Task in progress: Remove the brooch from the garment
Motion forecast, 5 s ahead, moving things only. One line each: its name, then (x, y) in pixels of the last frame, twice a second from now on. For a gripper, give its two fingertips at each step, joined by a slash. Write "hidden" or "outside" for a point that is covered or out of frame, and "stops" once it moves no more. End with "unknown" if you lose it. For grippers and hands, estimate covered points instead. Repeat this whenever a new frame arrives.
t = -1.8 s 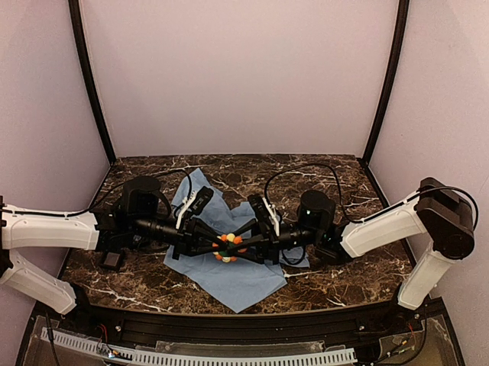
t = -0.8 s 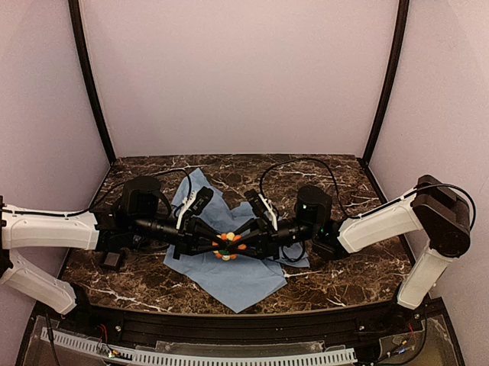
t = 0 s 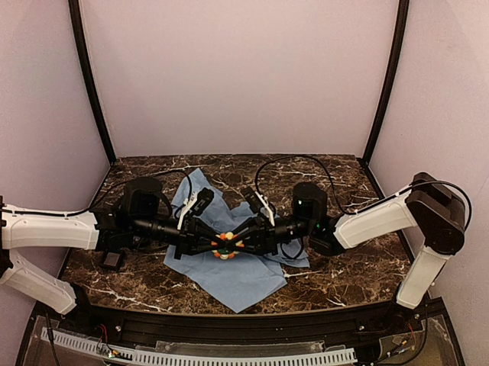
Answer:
right gripper: (225, 241)/(225, 247) (225, 243)/(225, 249) (225, 244)/(225, 250) (224, 241)/(225, 250) (224, 237)/(226, 250) (228, 230)/(230, 249) (232, 225)/(234, 247) (232, 231)/(233, 256) (232, 237)/(232, 264) (230, 241)/(226, 269) (225, 240)/(224, 267)

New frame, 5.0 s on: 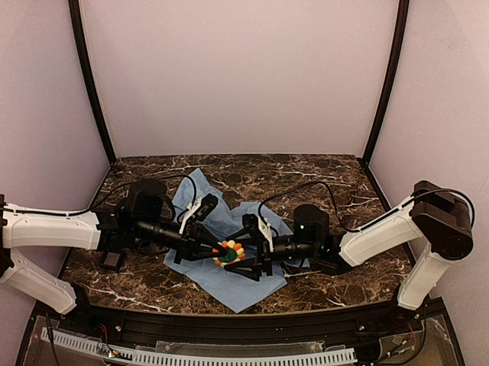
right gripper: (225, 240)/(224, 267) (224, 242)/(221, 263) (224, 243)/(219, 260) (225, 244)/(220, 260) (230, 246)/(224, 261) (231, 246)/(225, 262) (231, 245)/(225, 261) (231, 244)/(225, 261) (230, 243)/(221, 254) (231, 243)/(221, 251) (230, 244)/(219, 251)

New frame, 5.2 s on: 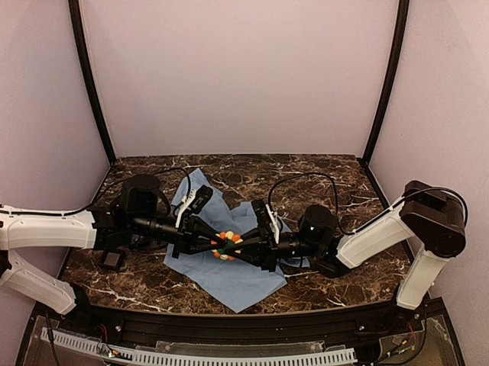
right gripper: (230, 244)/(219, 251) (230, 246)/(219, 255) (230, 247)/(219, 256) (230, 247)/(220, 256) (231, 247)/(221, 255) (234, 244)/(225, 253) (236, 241)/(227, 250) stops

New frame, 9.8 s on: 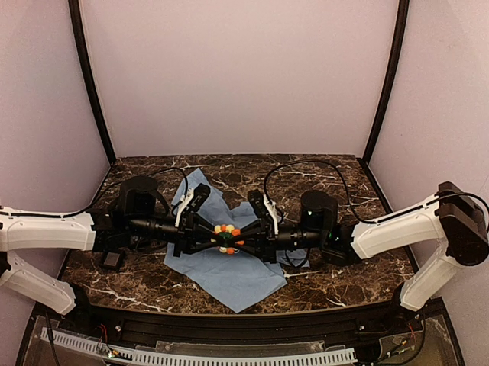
orange and yellow flower brooch: (228, 239) (227, 242) (225, 243) (229, 246) (231, 249) (232, 262) (232, 266) stops
left gripper: (219, 234)/(220, 243) (221, 240)/(220, 244) (220, 242)/(219, 245) (223, 246)/(222, 249) (225, 247)/(224, 251) (226, 261)/(225, 265) (226, 264)/(225, 267) stops
right gripper: (231, 236)/(226, 244) (229, 239)/(224, 245) (227, 239)/(221, 247) (227, 234)/(223, 252) (243, 241)/(243, 271) (234, 248)/(236, 274) (234, 256)/(233, 274) (234, 258)/(232, 274) (232, 255)/(231, 275) (232, 258)/(229, 275) (229, 261)/(225, 274)

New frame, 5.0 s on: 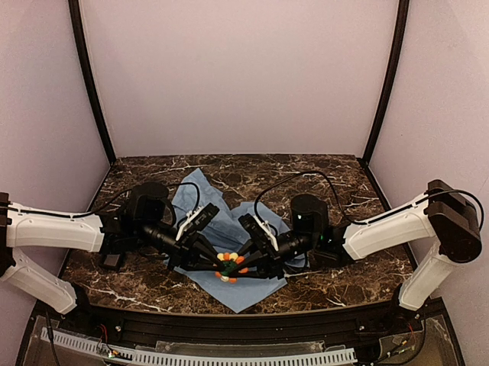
orange and yellow flower brooch: (231, 267) (229, 266) (232, 261) (230, 249) (219, 227) hidden hidden hidden hidden (109, 259) (109, 259)
left gripper: (225, 265)/(224, 269) (224, 265)/(223, 268) (226, 258)/(225, 262) (225, 247)/(224, 250) (209, 228)/(209, 231) (168, 238)/(169, 241) (127, 248)/(129, 251) (101, 256)/(104, 258) (107, 255)/(110, 258) stops
right gripper: (229, 261)/(225, 274) (228, 260)/(223, 273) (226, 251)/(221, 266) (231, 239)/(227, 259) (251, 223)/(247, 252) (270, 219)/(263, 247) (289, 214)/(280, 243) (308, 208)/(298, 238) (319, 206)/(307, 238) stops

